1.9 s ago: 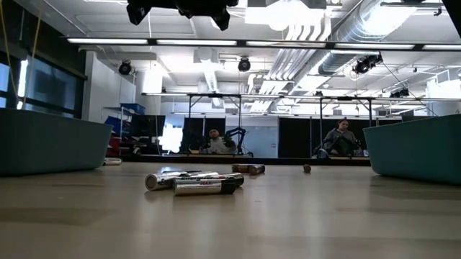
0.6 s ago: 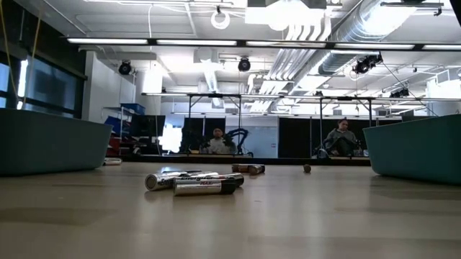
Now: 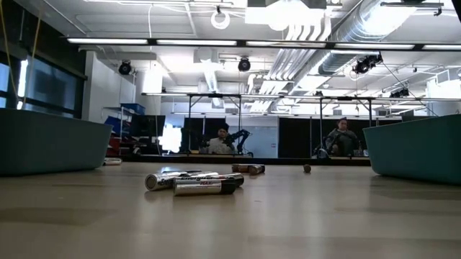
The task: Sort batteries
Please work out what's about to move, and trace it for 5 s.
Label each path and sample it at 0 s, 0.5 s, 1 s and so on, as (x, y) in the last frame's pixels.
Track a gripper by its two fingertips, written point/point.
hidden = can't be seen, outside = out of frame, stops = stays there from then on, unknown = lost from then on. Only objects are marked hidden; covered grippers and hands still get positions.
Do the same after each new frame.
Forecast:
silver battery: hidden hidden hidden hidden hidden hidden (156, 32) (53, 91) hidden hidden hidden
robot's left gripper: outside outside outside outside outside outside (164, 36)/(165, 33) (36, 106)/(40, 106) (30, 141)/(36, 140) (27, 159)/(33, 159) (15, 161)/(26, 162)
robot's right gripper: outside outside outside outside outside outside outside/(217, 10) stops

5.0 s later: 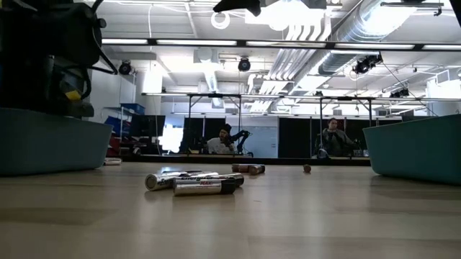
copper and black battery: (307, 169) (307, 169) (307, 169) (307, 169) (307, 169) (305, 169) (301, 169) (296, 169) (292, 168) (280, 125) hidden
robot's left gripper: (15, 161)/(26, 162) (24, 126)/(33, 127) (104, 60)/(111, 57) (114, 51)/(120, 48) (128, 52)/(134, 49) (131, 59)/(136, 56) (132, 60)/(138, 56) (136, 57)/(141, 54) stops
robot's right gripper: outside/(215, 8) outside outside/(256, 13) (270, 104)/(271, 110) (308, 155)/(296, 152) (312, 168)/(298, 166) (306, 167)/(305, 167) (298, 167)/(297, 167) (298, 176)/(295, 176) (279, 128)/(280, 129) (371, 58)/(372, 59)

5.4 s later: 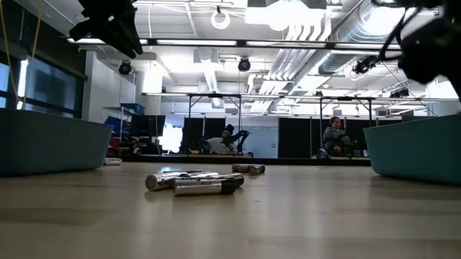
copper and black battery: (257, 170) (257, 170) (257, 170) (257, 170) (257, 170) (257, 170) (257, 170) (257, 170) (261, 170) (262, 129) (322, 73)
robot's right gripper: outside (450, 167)/(452, 168) (448, 178)/(457, 179) (445, 164)/outside (392, 88)/(406, 96) (288, 39)/(289, 54) (249, 82)/(243, 87) (261, 162)/(248, 158) (269, 178)/(262, 176) (266, 144)/(265, 144) (311, 63)/(311, 64)

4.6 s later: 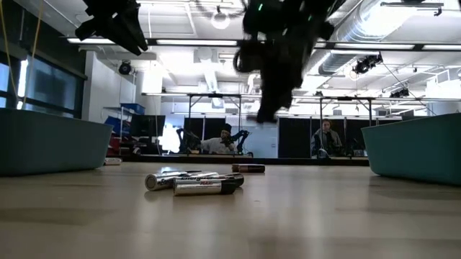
copper and black battery: (262, 119) (336, 61) (411, 94) hidden hidden hidden hidden hidden hidden hidden hidden
copper and black battery: (251, 168) (251, 168) (251, 168) (251, 168) (251, 168) (251, 168) (251, 168) (251, 168) (251, 168) (251, 168) (267, 165)
robot's right gripper: (262, 121)/(262, 121) (335, 62)/(335, 64) (414, 95)/(415, 96) (422, 158)/(425, 159) (408, 169)/(414, 171) (394, 135)/(407, 140) (316, 38)/(319, 49) (253, 94)/(256, 103) (256, 160)/(258, 161) (260, 174)/(260, 174) (266, 179)/(266, 179)

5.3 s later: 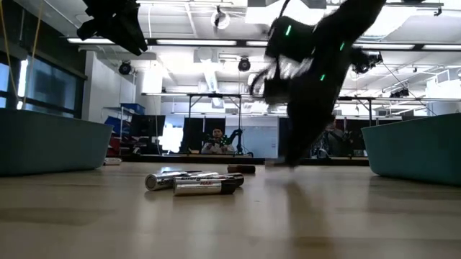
copper and black battery: (279, 163) (387, 70) hidden hidden hidden hidden hidden hidden hidden hidden hidden
copper and black battery: (241, 169) (241, 169) (241, 169) (241, 169) (241, 169) (241, 169) (241, 169) (241, 169) (241, 159) (267, 107) (375, 58)
robot's right gripper: (289, 164)/(290, 165) (399, 67)/(399, 69) (460, 147)/outside (426, 168)/(437, 171) (418, 118)/(432, 123) (290, 62)/(296, 69) (243, 120)/(243, 122) (239, 161)/(239, 162) (251, 187)/(251, 187) (242, 95)/(243, 97) (386, 60)/(387, 63)

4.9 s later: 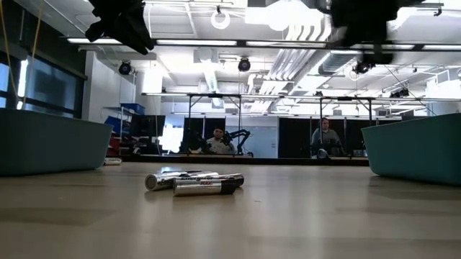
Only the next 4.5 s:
robot's right gripper: (343, 45)/(344, 48) (442, 133)/(445, 135) (429, 164)/(432, 165) (425, 166)/(431, 169) (420, 167)/(427, 170) (431, 176)/(434, 178) (440, 172)/(449, 178) outside (342, 9)/(342, 28) (285, 67)/(271, 79)

